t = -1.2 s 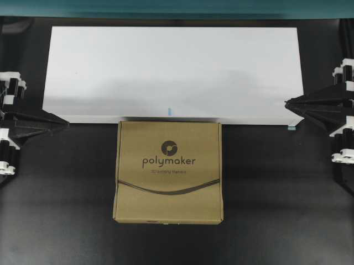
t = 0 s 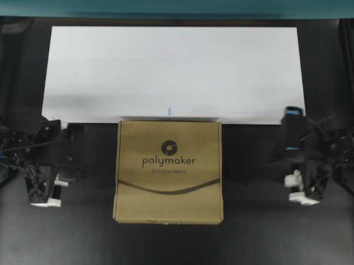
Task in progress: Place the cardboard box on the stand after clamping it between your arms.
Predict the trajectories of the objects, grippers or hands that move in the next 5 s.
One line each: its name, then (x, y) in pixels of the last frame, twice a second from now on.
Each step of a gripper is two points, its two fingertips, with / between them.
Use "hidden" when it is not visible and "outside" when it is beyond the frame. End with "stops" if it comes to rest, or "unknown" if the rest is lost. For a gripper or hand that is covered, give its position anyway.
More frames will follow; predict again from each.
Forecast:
brown cardboard box: (169, 172) (169, 172) (168, 172) (168, 173) (171, 159) (172, 135) (166, 103) (170, 78) (170, 69) (170, 66) (170, 65)
robot's left gripper: (93, 169)/(92, 177) (108, 162)/(103, 195) (130, 164)/(126, 196) (130, 163)/(127, 195) (128, 147)/(126, 183) (129, 119)/(127, 155) (127, 84)/(128, 118) (131, 55)/(134, 89) (127, 40)/(133, 73) (118, 49)/(124, 81) (93, 38)/(102, 72)
robot's right gripper: (263, 183)/(263, 165) (236, 195)/(237, 161) (214, 196)/(215, 163) (211, 196)/(211, 163) (219, 186)/(220, 149) (220, 163)/(221, 126) (208, 130)/(210, 95) (209, 102)/(211, 68) (209, 89)/(213, 57) (216, 78)/(223, 47) (234, 77)/(243, 44)

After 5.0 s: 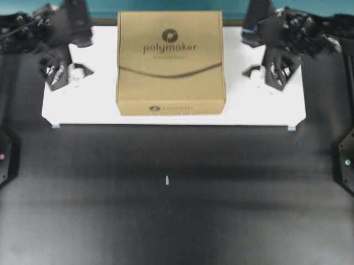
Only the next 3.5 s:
robot's left gripper: (94, 38)/(103, 72) (58, 46)/(70, 83) (38, 68)/(44, 108) (27, 73)/(31, 114) (32, 84)/(33, 121) stops
robot's right gripper: (233, 77)/(243, 44) (246, 99)/(256, 64) (281, 123)/(284, 81) (325, 129)/(324, 85) (324, 131)/(322, 89) stops

